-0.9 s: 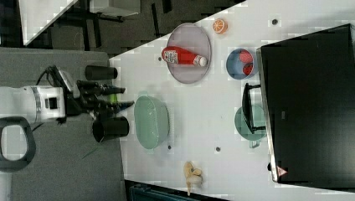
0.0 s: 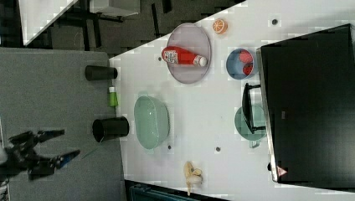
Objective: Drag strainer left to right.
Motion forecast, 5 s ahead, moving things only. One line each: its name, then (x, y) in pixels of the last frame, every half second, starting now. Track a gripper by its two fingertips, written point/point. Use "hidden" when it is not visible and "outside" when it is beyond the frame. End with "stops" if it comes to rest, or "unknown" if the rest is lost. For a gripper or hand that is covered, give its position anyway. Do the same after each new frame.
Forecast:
green strainer: (153, 122) (153, 122) (153, 122) (154, 121) (154, 121) (159, 121) (163, 120) (174, 119) (189, 116) (200, 116) (208, 116)
robot gripper: (65, 132)/(80, 151) (97, 132)/(106, 151) (123, 129)/(128, 148) (140, 121)/(144, 142) (158, 114)/(160, 135) (164, 112)/(166, 134) (170, 110)/(172, 132) (181, 106)/(183, 130) (195, 102)/(198, 128) (207, 102)/(210, 127) (217, 103)/(220, 128)

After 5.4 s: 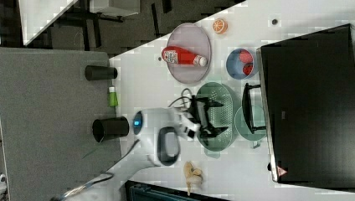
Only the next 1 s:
robot gripper: (224, 104)/(228, 128) (178, 108)/(185, 133) (143, 112)/(153, 137)

